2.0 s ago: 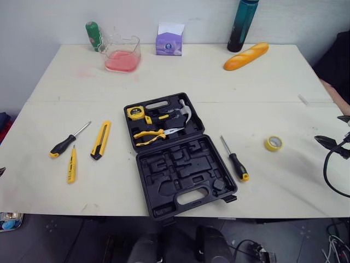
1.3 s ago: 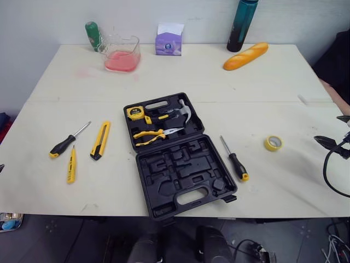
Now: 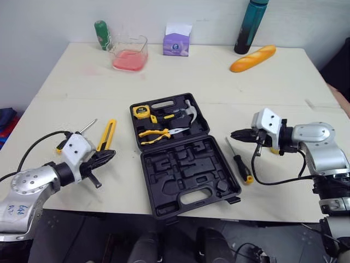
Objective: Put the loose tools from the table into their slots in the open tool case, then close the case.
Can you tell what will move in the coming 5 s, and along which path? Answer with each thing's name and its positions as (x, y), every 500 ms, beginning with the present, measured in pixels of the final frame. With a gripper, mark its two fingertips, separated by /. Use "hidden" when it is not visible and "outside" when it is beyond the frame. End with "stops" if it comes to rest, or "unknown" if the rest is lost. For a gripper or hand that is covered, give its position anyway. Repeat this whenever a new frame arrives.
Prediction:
black plastic tool case: (182, 157) (180, 157) (182, 157) (181, 159) (178, 161) (177, 161) (178, 162) (178, 162) (175, 162) (171, 162) (171, 163)
black and yellow flathead screwdriver: (73, 139) (70, 140) (72, 139) (74, 138) (77, 137) (77, 136) (75, 137) (75, 137) (71, 140) (65, 143) (64, 143)
yellow voltage tester pen: hidden (76, 162) (78, 161) (79, 160) (81, 159) hidden (80, 160) (79, 160) (76, 162) (71, 166) (70, 166)
left gripper: (115, 151)/(116, 153) (132, 155)/(133, 157) (144, 153)/(144, 156) (143, 151)/(143, 153) (143, 145)/(143, 147) (144, 142)/(144, 145) (127, 140)/(128, 144) (86, 129)/(90, 135) outside outside outside
right gripper: (230, 136)/(231, 133) (214, 133)/(215, 130) (208, 136)/(209, 133) (211, 143)/(212, 140) (213, 149)/(214, 147) (214, 150)/(215, 147) (229, 142)/(229, 139) (264, 124)/(265, 120) outside outside (335, 140)/(341, 120)

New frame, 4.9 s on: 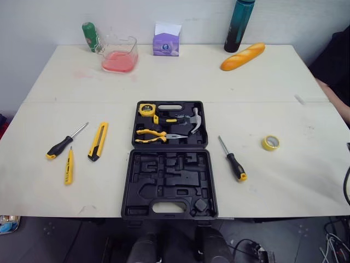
black plastic tool case: (170, 163) (173, 162) (174, 162) (173, 162) (174, 162) (177, 162) (174, 162) (177, 162) (177, 162) stops
black and yellow flathead screwdriver: (63, 144) (68, 141) (70, 140) (68, 141) (69, 140) (73, 139) (68, 140) (91, 121) (145, 136) (170, 149) (168, 153)
black and yellow Phillips screwdriver: (234, 162) (237, 164) (239, 164) (237, 163) (239, 164) (241, 164) (239, 164) (241, 164) (242, 165) (244, 165) (244, 165)
yellow voltage tester pen: (69, 167) (73, 164) (74, 163) (73, 164) (74, 163) (77, 161) (75, 163) (77, 161) (78, 161) (83, 158) hidden
left gripper: outside (9, 153)/(33, 163) (37, 151)/(57, 163) (52, 140)/(71, 151) (55, 143)/(73, 152) (67, 140)/(78, 147) (63, 142)/(72, 147) (86, 121)/(91, 131) (137, 134)/(138, 145) (163, 145)/(159, 153) (163, 150)/(158, 157)
right gripper: (347, 143)/(349, 123) (286, 128)/(305, 106) (244, 139)/(258, 110) (232, 145)/(244, 116) (234, 146)/(247, 117) (235, 147)/(248, 117) (234, 152)/(246, 122) (237, 161)/(249, 130) (240, 173)/(249, 142) stops

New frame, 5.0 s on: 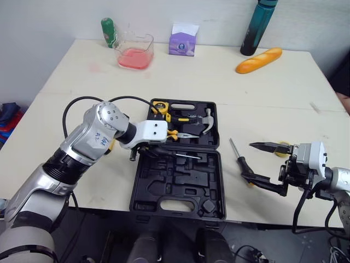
black and yellow flathead screwdriver: (168, 153) (170, 153) (168, 156) (168, 156) (168, 156) (169, 157) (169, 159) (169, 159) (169, 159) (166, 159) (164, 159)
left gripper: (163, 150)/(158, 157) (164, 150)/(159, 157) (171, 154)/(166, 162) (177, 133)/(177, 139) (177, 148)/(176, 151) (177, 155)/(176, 157) (176, 157)/(174, 159) (164, 145)/(163, 152) (89, 139)/(103, 150) (29, 148)/(55, 156) (30, 144)/(56, 154)
right gripper: (241, 174)/(249, 144) (239, 175)/(248, 144) (238, 175)/(247, 144) (237, 174)/(247, 145) (239, 175)/(248, 145) (241, 177)/(250, 147) (242, 177)/(252, 148) (258, 172)/(271, 146) (304, 175)/(324, 158) (334, 187)/(349, 176) (328, 187)/(349, 177)

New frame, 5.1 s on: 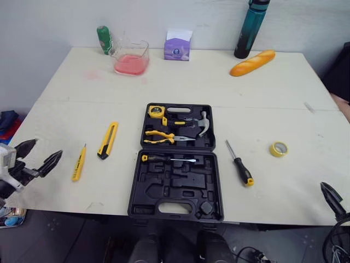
black and yellow Phillips screwdriver: (241, 167) (240, 167) (243, 168) (243, 167) (245, 166) (243, 153) (227, 150) (203, 159) (188, 165) (186, 165) (185, 168)
yellow voltage tester pen: (79, 164) (78, 164) (81, 163) (80, 162) (79, 163) (77, 163) (75, 164) (74, 165) stops
left gripper: (37, 139)/(62, 150) (114, 134)/(125, 161) (156, 148)/(157, 180) (162, 157)/(163, 191) (165, 160)/(165, 195) (157, 156)/(158, 190) (143, 154)/(147, 186) (130, 155)/(136, 184) (122, 155)/(130, 183) stops
right gripper: (321, 182)/(349, 173) (283, 176)/(308, 165) (253, 185)/(273, 174) (241, 180)/(262, 171) (240, 176)/(256, 170) (240, 162)/(251, 154) (228, 158)/(235, 148) (211, 165)/(213, 156) (199, 169)/(198, 161) (196, 170)/(195, 162) (196, 177)/(193, 161)

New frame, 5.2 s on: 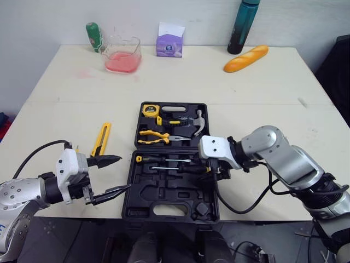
black plastic tool case: (171, 163) (170, 164) (169, 164) (169, 164) (170, 165) (167, 165) (165, 166) stops
black and yellow flathead screwdriver: (159, 159) (157, 159) (156, 159) (157, 160) (157, 160) (154, 161) (152, 162) (152, 162) (153, 161) (153, 161) (150, 161)
black and yellow Phillips screwdriver: (185, 169) (183, 170) (183, 170) (183, 170) (183, 170) (181, 171) (180, 172) (179, 172) (181, 171) (180, 171) (177, 170)
yellow voltage tester pen: (72, 166) hidden hidden hidden (69, 168) (67, 169) (66, 170) hidden hidden (65, 171) (62, 173)
left gripper: (122, 158)/(131, 185) (122, 156)/(131, 184) (121, 156)/(130, 183) (121, 156)/(129, 184) (119, 159)/(128, 186) (118, 160)/(128, 187) (118, 161)/(127, 188) (96, 163)/(109, 187) (44, 166)/(65, 185) (13, 169)/(39, 184) outside
right gripper: (196, 180)/(191, 161) (190, 169)/(189, 153) (183, 168)/(182, 160) (177, 169)/(177, 166) (177, 170)/(177, 167) (174, 171)/(174, 167) (172, 171)/(172, 168) (193, 164)/(196, 156) (246, 144)/(258, 127) (304, 137)/(318, 116) (327, 142)/(341, 124)

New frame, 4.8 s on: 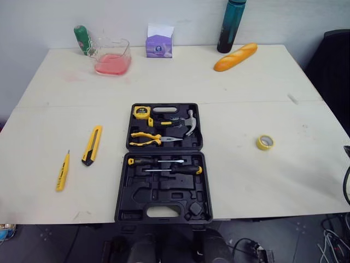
yellow voltage tester pen: (63, 172) (60, 174) (64, 171) (66, 170) (66, 169) (67, 168) (78, 155) (115, 146) (145, 162) (150, 170) (154, 175)
left gripper: outside (0, 174)/(10, 187) (25, 174)/(46, 178) (47, 175)/(72, 174) (57, 175)/(82, 173) (61, 174)/(75, 173) (72, 160)/(79, 163) (105, 146)/(107, 156) (134, 160)/(132, 170) (140, 167)/(137, 175) (144, 172)/(140, 179)
right gripper: (343, 146)/(349, 127) (303, 135)/(326, 119) (258, 133)/(273, 109) (228, 147)/(233, 116) (216, 157)/(217, 123) (214, 159)/(215, 125) (220, 165)/(220, 132) (230, 176)/(229, 143) (233, 184)/(232, 151) stops

